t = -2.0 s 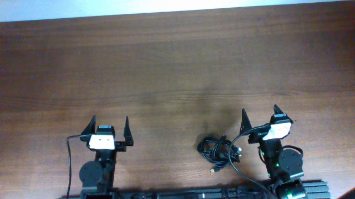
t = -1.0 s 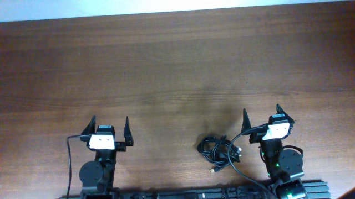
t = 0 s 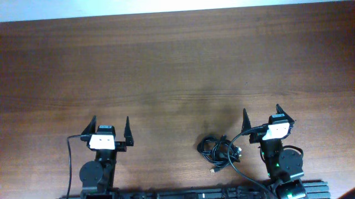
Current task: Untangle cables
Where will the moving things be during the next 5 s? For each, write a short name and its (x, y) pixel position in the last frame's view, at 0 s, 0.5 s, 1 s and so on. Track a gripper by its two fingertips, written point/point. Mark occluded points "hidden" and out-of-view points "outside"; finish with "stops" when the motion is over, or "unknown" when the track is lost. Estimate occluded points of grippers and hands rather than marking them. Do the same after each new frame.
tangled black cable bundle: (219, 152) (219, 152) (219, 152) (219, 152) (219, 152) (221, 153) (219, 148) (210, 131) (203, 113) (213, 89) (220, 84)
robot's left gripper: (97, 116)/(127, 117) (95, 111)/(127, 115) (139, 83)/(161, 95) (181, 115)/(196, 135) (186, 125)/(202, 146) (191, 130)/(207, 150) (193, 127)/(211, 147) (185, 112)/(200, 125) (186, 105)/(186, 105) (192, 79)/(192, 79) (202, 71)/(202, 71)

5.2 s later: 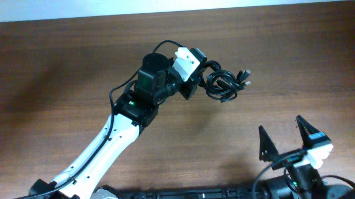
tangled black cable bundle: (223, 82) (224, 97) (222, 112) (216, 111) (217, 109) (222, 111) (225, 111) (236, 111) (245, 109) (248, 107) (248, 106)
robot's left gripper: (206, 66)/(206, 66) (218, 80)/(218, 80) (225, 92)/(225, 92) (225, 88)/(225, 88) (222, 91)/(222, 91) (224, 86)/(224, 86) (227, 87)/(227, 87) (237, 96)/(237, 96) (236, 109)/(236, 109) (233, 118)/(233, 118) (229, 127)/(229, 127)
robot's right gripper: (261, 125)/(296, 116) (252, 118)/(284, 107) (247, 123)/(279, 106) (228, 123)/(251, 102) (228, 124)/(250, 102) (228, 125)/(250, 103) (227, 124)/(248, 103) (244, 108)/(252, 103) (268, 93)/(272, 92) (277, 85)/(284, 84) (284, 79)/(304, 79)

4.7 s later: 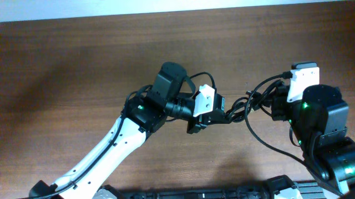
tangled black cable bundle: (248, 106) (248, 107) (247, 107) (248, 99) (230, 92) (223, 99) (224, 89) (215, 83) (204, 87) (195, 82) (189, 74)
robot's left gripper: (230, 122)/(230, 122) (228, 132)/(228, 132) (225, 136)/(225, 136) (227, 121)/(227, 121) (205, 92)/(205, 92) (202, 98)/(202, 98) (208, 94)/(208, 98) (193, 66)/(197, 104) (196, 83)/(196, 96) (182, 78)/(183, 81) (180, 72)/(181, 74)
robot's right gripper: (280, 83)/(290, 82) (283, 76)/(312, 76) (285, 74)/(327, 75) (274, 90)/(313, 87) (257, 107)/(291, 97) (240, 116)/(262, 89) (235, 100)/(235, 100) (219, 94)/(219, 93) (210, 100)/(210, 100) (214, 94)/(226, 77) (213, 93)/(225, 76)

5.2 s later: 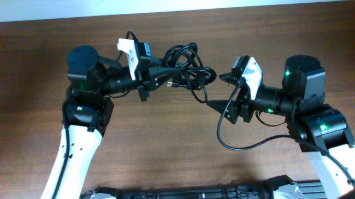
tangled black cable bundle: (188, 68) (188, 69) (192, 73) (192, 60) (193, 48) (194, 47) (193, 45) (189, 49) (200, 53) (201, 50) (200, 45)
robot's left gripper: (179, 67)/(180, 69) (181, 77)/(182, 79) (182, 74)/(182, 76) (172, 50)/(174, 51) (191, 52)/(192, 54) (170, 39)/(171, 40) (182, 44)/(183, 46) (172, 48)/(173, 49) (190, 55)/(191, 56) (190, 53)/(191, 55) (191, 48)/(192, 50)
robot's right gripper: (208, 102)/(220, 79) (206, 90)/(209, 80) (223, 75)/(237, 66) (216, 82)/(237, 72) (226, 68)/(252, 64) (218, 57)/(243, 51) (225, 56)/(252, 57) (267, 61)/(269, 61) (227, 72)/(245, 62) (219, 74)/(219, 74) (211, 96)/(218, 83)

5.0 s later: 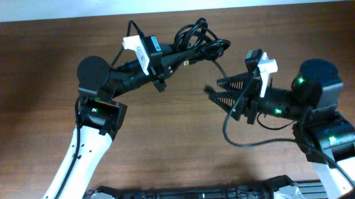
tangled black cable bundle: (200, 45) (192, 39) (183, 29) (193, 29) (197, 29) (197, 24) (194, 18) (191, 12) (200, 19) (203, 30) (197, 32)
robot's left gripper: (191, 48)/(192, 50) (181, 44)/(182, 46) (164, 26)/(165, 25) (178, 29)/(178, 28) (179, 33)/(179, 31) (179, 29)/(179, 27) (177, 29)/(177, 28) (172, 17)/(172, 16) (177, 21)/(177, 20) (178, 27)/(178, 26) (176, 33)/(175, 32)
robot's right gripper: (211, 96)/(218, 83) (221, 86)/(246, 69) (231, 76)/(258, 66) (195, 60)/(214, 60) (201, 49)/(221, 51) (207, 53)/(228, 57) (222, 48)/(244, 56) (230, 49)/(249, 60) (228, 45)/(245, 48) (230, 50)/(246, 42) (225, 66)/(233, 48)

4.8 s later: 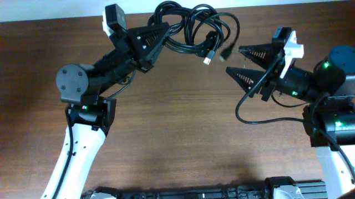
tangled black cable bundle: (193, 29) (203, 37) (209, 41) (201, 37) (199, 44) (202, 56) (206, 88) (182, 38) (176, 24) (175, 20) (178, 22)
robot's left gripper: (170, 29)/(169, 28) (179, 35)/(179, 34) (186, 35)/(185, 34) (182, 32)/(182, 31) (189, 48)/(189, 49) (192, 60)/(192, 61) (191, 94)/(191, 96) (180, 39)/(181, 40) (142, 18)/(141, 17) (150, 19)/(149, 18) (154, 20)/(153, 19)
robot's right gripper: (228, 69)/(239, 51) (225, 64)/(229, 54) (229, 58)/(229, 58) (255, 50)/(255, 50) (237, 61)/(257, 49) (232, 73)/(249, 52) (232, 71)/(247, 55) (230, 66)/(243, 55) (208, 76)/(224, 64) (173, 68)/(191, 54) (191, 49)/(213, 43)

